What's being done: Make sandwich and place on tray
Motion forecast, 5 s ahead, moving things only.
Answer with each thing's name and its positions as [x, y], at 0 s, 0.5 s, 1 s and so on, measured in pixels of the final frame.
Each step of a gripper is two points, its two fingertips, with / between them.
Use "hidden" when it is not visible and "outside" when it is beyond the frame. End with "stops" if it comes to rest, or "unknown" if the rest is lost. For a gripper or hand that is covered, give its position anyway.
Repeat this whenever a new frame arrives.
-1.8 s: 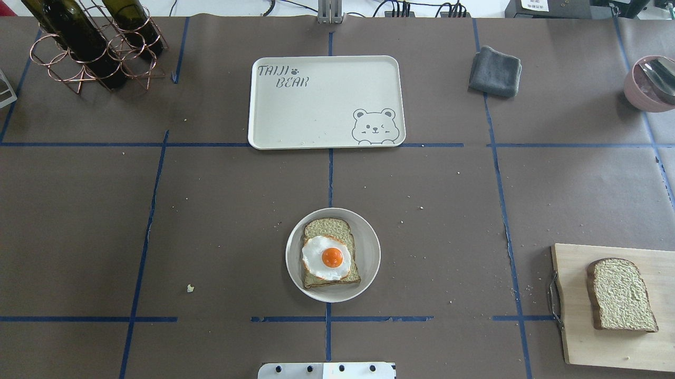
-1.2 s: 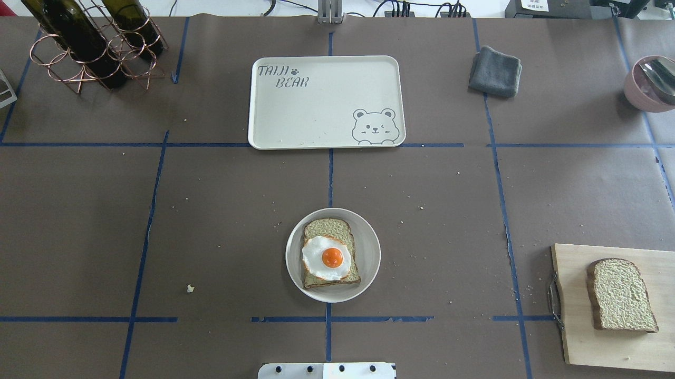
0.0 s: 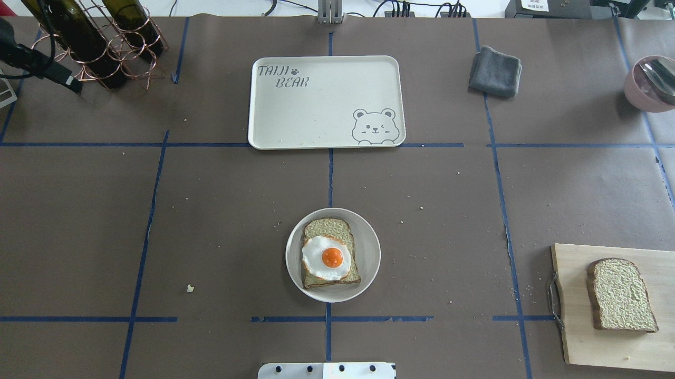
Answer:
plain bread slice: [621, 296] [621, 296] [621, 296] [621, 296] [621, 296] [621, 296] [622, 296] [623, 296] [623, 295] [605, 281] [554, 252]
robot's left gripper: [46, 78]/[78, 91] [120, 115]/[152, 122] [148, 120]/[182, 122] stops
robot's right gripper: outside [668, 156]/outside [661, 201]/outside [641, 244]/outside [641, 279]/outside [633, 292]/[670, 293] [630, 298]/[660, 298] [635, 300]/[652, 300] [639, 299]/[643, 299] [627, 288]/[631, 288] [576, 252]/[579, 252]

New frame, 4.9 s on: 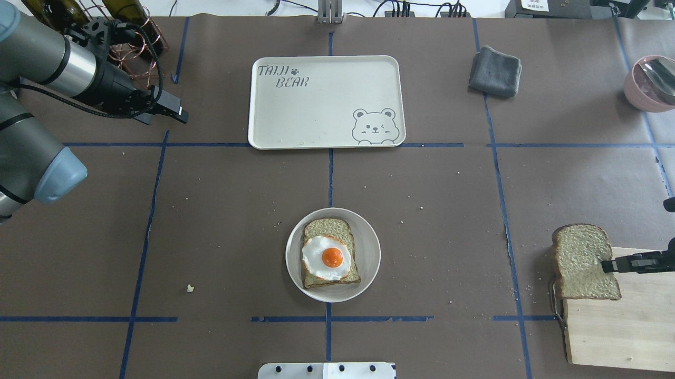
plain bread slice: [585, 262] [477, 228] [375, 228] [335, 244] stops
robot's left gripper: [152, 122]/[186, 121] [152, 122]/[186, 121] [148, 125]/[182, 123] [148, 125]/[182, 124] [148, 125]/[182, 123] [158, 131]/[192, 128] [213, 179]/[250, 173] [252, 225]/[286, 221] [270, 255]/[292, 253] [279, 263]/[295, 262] [290, 263]/[294, 263]
robot's right gripper: [600, 265]/[603, 265] [501, 225]/[503, 226] [391, 235]/[394, 235] [354, 249]/[357, 249] [346, 249]/[350, 249] [341, 232]/[375, 235] [382, 194]/[424, 198] [431, 167]/[474, 167] [460, 151]/[503, 150] [467, 147]/[510, 146] [473, 148]/[517, 146]

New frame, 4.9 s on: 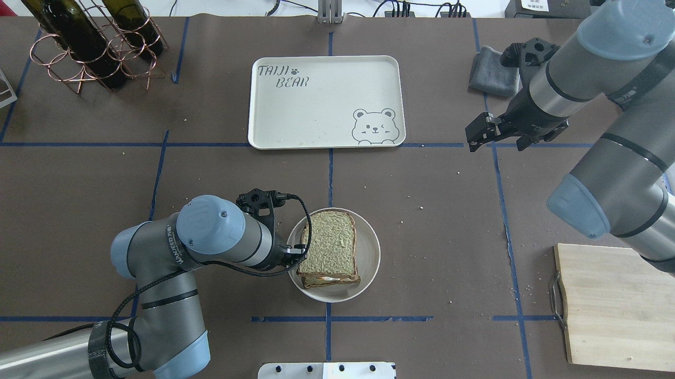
plain bread slice: [329, 244] [339, 241] [336, 205] [328, 139] [320, 93] [318, 78] [328, 81] stops
round white plate: [333, 255] [342, 250] [340, 216] [333, 151] [327, 103] [326, 86] [326, 92] stops
bread slice with fried egg: [330, 254] [338, 250] [337, 216] [330, 153] [325, 108] [325, 92] [325, 97] stops
robot's left gripper: [286, 264]/[295, 263] [298, 258]/[300, 258] [294, 223]/[296, 223] [291, 159]/[292, 158] [293, 123]/[294, 121] [298, 118]/[299, 117] [289, 126]/[300, 112] [229, 119]/[261, 101] [114, 78]/[155, 81] outside/[24, 56] outside
robot's right gripper: [472, 148]/[515, 147] [486, 148]/[529, 144] [531, 147]/[573, 139] [612, 141]/[651, 129] [666, 135]/outside outside outside outside outside outside outside

